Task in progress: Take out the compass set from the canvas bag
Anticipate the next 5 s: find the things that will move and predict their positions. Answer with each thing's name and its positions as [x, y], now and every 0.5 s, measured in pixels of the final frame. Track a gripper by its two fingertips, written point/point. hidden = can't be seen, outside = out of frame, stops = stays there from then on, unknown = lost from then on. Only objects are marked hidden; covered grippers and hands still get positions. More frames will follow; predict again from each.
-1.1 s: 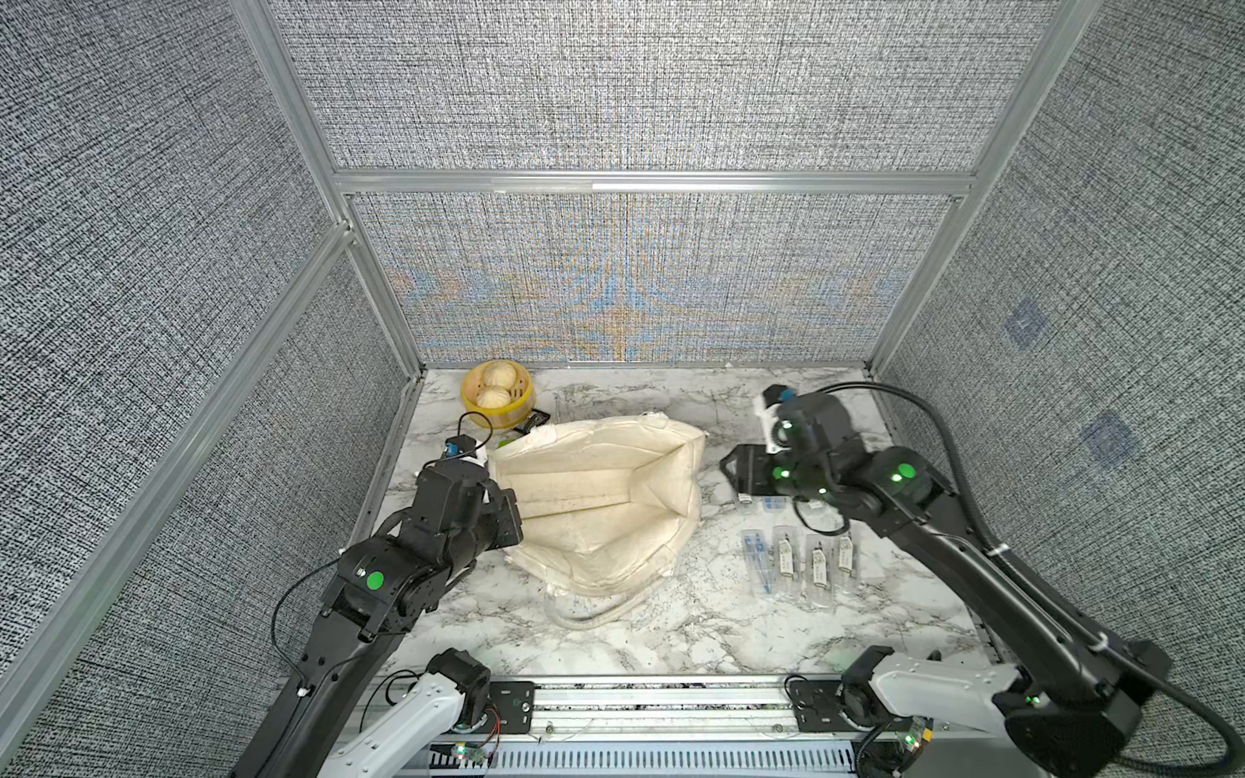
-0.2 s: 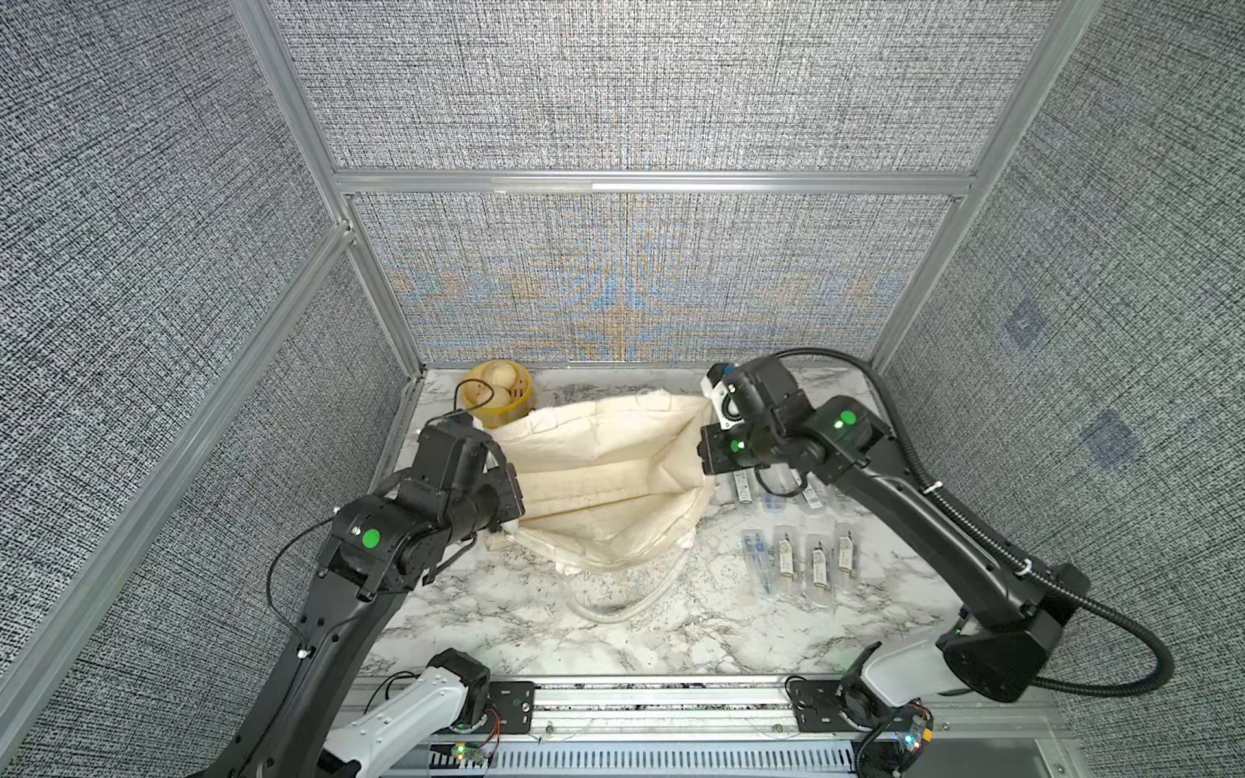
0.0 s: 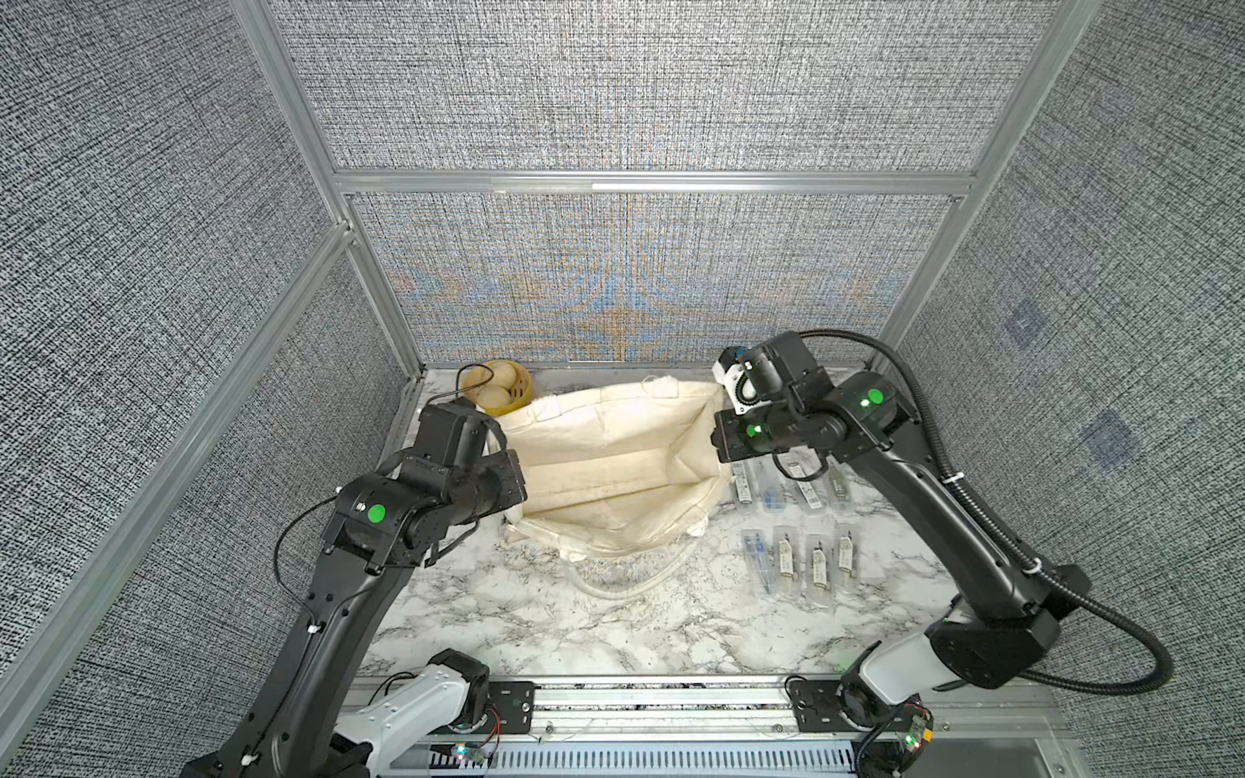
robot's left gripper: [515, 478]/[516, 478] [523, 479]/[524, 479] [514, 464]/[526, 459] [506, 452]/[531, 443] [493, 445]/[537, 429] [494, 432]/[538, 417] [476, 409]/[524, 397] [412, 483]/[467, 463] [431, 490]/[476, 481] [445, 474]/[487, 468] [454, 469]/[497, 469]
robot's right gripper: [714, 439]/[716, 439] [718, 447]/[720, 447] [693, 426]/[697, 426] [683, 409]/[706, 408] [678, 393]/[707, 392] [672, 379]/[703, 378] [691, 363]/[724, 360] [784, 462]/[829, 459] [773, 494]/[813, 487] [782, 469]/[830, 468] [780, 469]/[827, 467]

